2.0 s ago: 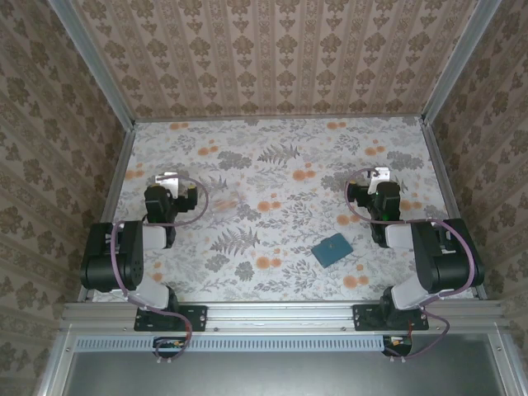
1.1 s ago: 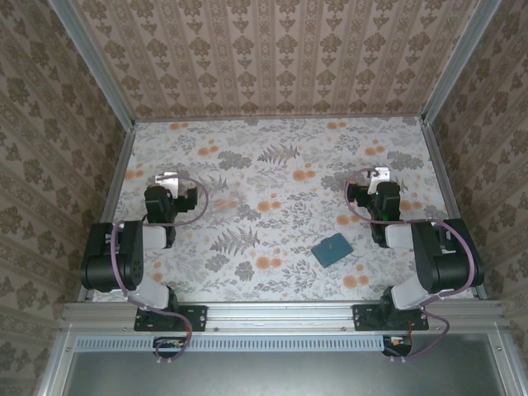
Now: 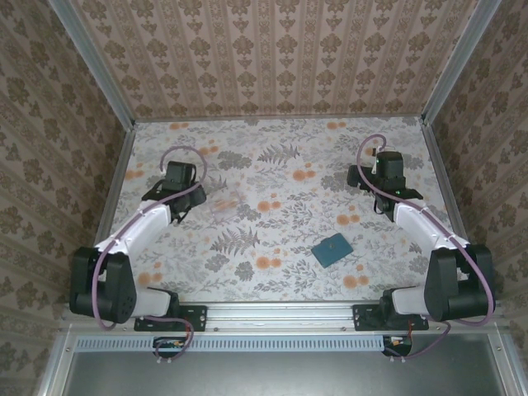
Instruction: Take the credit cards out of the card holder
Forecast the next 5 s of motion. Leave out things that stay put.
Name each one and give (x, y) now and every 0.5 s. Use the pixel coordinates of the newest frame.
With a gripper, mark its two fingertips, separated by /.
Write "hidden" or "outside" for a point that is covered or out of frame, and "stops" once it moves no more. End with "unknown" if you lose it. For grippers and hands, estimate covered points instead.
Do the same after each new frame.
clear plastic tray: (224, 200) (224, 200) (227, 203) (231, 204) (235, 204) (239, 205) (242, 205) (244, 205) (244, 205) (245, 203) (251, 192)
robot's left gripper: (186, 198)/(198, 193) (202, 204)/(208, 201) (202, 202)/(206, 199) (206, 203)/(210, 200) (209, 200)/(213, 198) (213, 201)/(217, 198) (216, 203)/(220, 200) (220, 203)/(225, 200) (220, 204)/(225, 201) (226, 207)/(228, 206) (232, 187)/(233, 187)

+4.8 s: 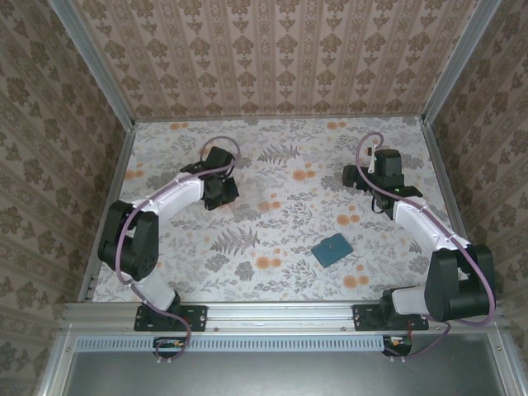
clear plastic tray: (245, 200) (262, 174) (265, 178) stops
teal card holder: (332, 250) (332, 250) (332, 250) (332, 250) (332, 250) (332, 250) (332, 250) (330, 249) (301, 237) (277, 235) (272, 235)
robot's left gripper: (229, 199)/(229, 199) (244, 165)/(245, 165) (251, 171)/(252, 171) (252, 172)/(256, 173) (243, 167)/(251, 167) (228, 176)/(236, 176) (229, 177)/(238, 176) (228, 176)/(237, 175) (212, 192)/(220, 191) (208, 208)/(216, 206) (233, 212)/(241, 211)
robot's right gripper: (349, 172)/(376, 175) (347, 172)/(375, 175) (346, 177)/(375, 179) (342, 183)/(370, 187) (326, 206)/(351, 224) (326, 242)/(345, 266) (321, 240)/(338, 262) (321, 244)/(337, 261) (296, 232)/(314, 243) (261, 234)/(283, 239) (272, 227)/(297, 234)

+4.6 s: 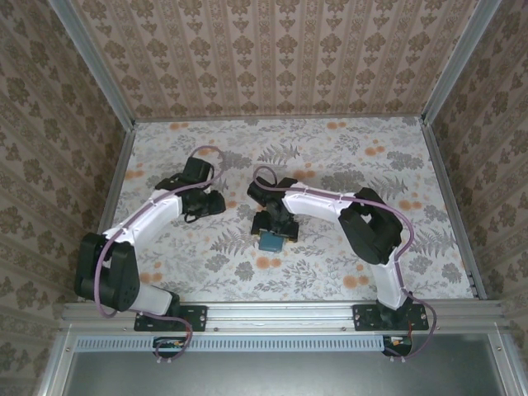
robot's left gripper: (212, 209)/(221, 207) (244, 215)/(252, 214) (265, 227)/(273, 227) (264, 232)/(274, 232) (265, 232)/(274, 233) (269, 232)/(271, 232) (266, 231)/(266, 231) (266, 229)/(266, 229) (256, 231)/(261, 229) (254, 239)/(255, 238) (255, 242)/(255, 242)
robot's right gripper: (261, 235)/(286, 240) (285, 227)/(308, 236) (288, 227)/(306, 236) (286, 227)/(303, 236) (287, 228)/(304, 237) (284, 230)/(298, 238) (277, 232)/(288, 238) (277, 231)/(282, 233) (279, 232)/(289, 235) (273, 232)/(296, 232) (266, 233)/(293, 229)

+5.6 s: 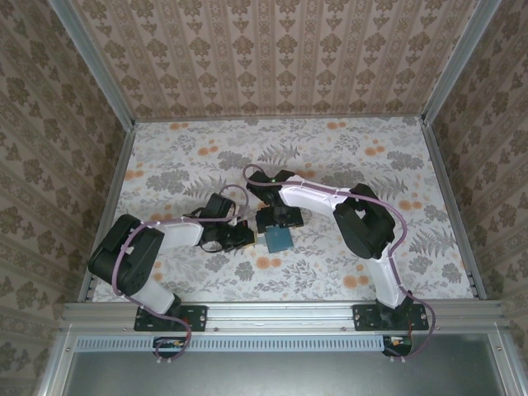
robot's left gripper: (254, 242)/(254, 242) (253, 242)/(254, 242) (253, 242)/(253, 242) (250, 242)/(251, 242) (248, 228)/(253, 225) (266, 230)/(268, 229) (267, 229)/(270, 228) (265, 230)/(268, 229) (256, 226)/(260, 225) (262, 229)/(266, 228) (253, 233)/(256, 232)
robot's right gripper: (268, 230)/(293, 226) (269, 230)/(294, 226) (270, 229)/(295, 224) (280, 222)/(305, 219) (280, 228)/(304, 227) (279, 223)/(302, 225) (276, 224)/(301, 226) (284, 222)/(307, 224) (297, 227)/(302, 227) (288, 227)/(290, 228) (296, 226)/(311, 227)

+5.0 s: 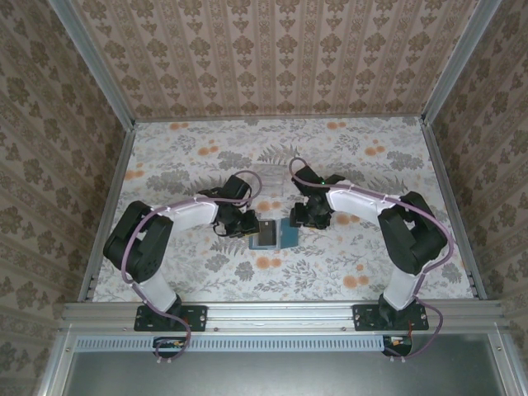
robot's left gripper: (253, 233)/(256, 232) (253, 233)/(257, 232) (253, 231)/(257, 230) (255, 229)/(258, 228) (256, 229)/(259, 228) (260, 233)/(262, 232) (261, 233)/(263, 233) (258, 235)/(260, 235) (262, 227)/(264, 226) (262, 233)/(264, 233) (260, 234)/(262, 233)
robot's right gripper: (296, 226)/(311, 227) (300, 231)/(318, 228) (291, 220)/(308, 218) (267, 214)/(281, 217) (272, 227)/(283, 230) (271, 224)/(275, 226) (270, 229)/(275, 231) (273, 230)/(278, 232) (275, 231)/(281, 233) stops

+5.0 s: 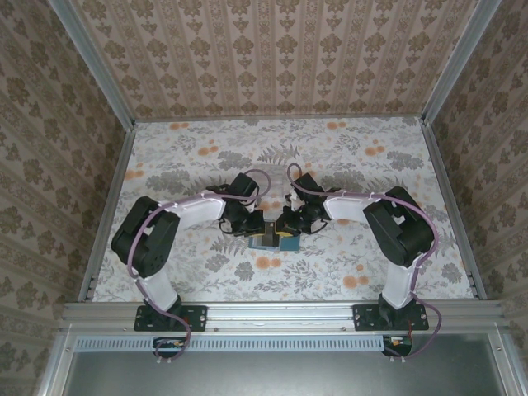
black credit card: (271, 234) (281, 234) (286, 235) (283, 235) (284, 232) (285, 227) (284, 198) (276, 184) (269, 177) (268, 183) (271, 189)
robot's left gripper: (260, 234)/(262, 233) (257, 236)/(259, 235) (257, 236)/(259, 236) (256, 236)/(259, 236) (256, 236)/(259, 236) (252, 225)/(256, 224) (226, 215)/(230, 214) (216, 218)/(220, 216) stops
robot's right gripper: (277, 232)/(279, 232) (285, 230)/(286, 230) (290, 229)/(291, 229) (284, 231)/(288, 232) (285, 234)/(286, 235) (287, 225)/(288, 225) (285, 199)/(286, 199) (279, 183)/(279, 182) (272, 177)/(272, 176) (272, 183)/(272, 182) (274, 190)/(274, 188)

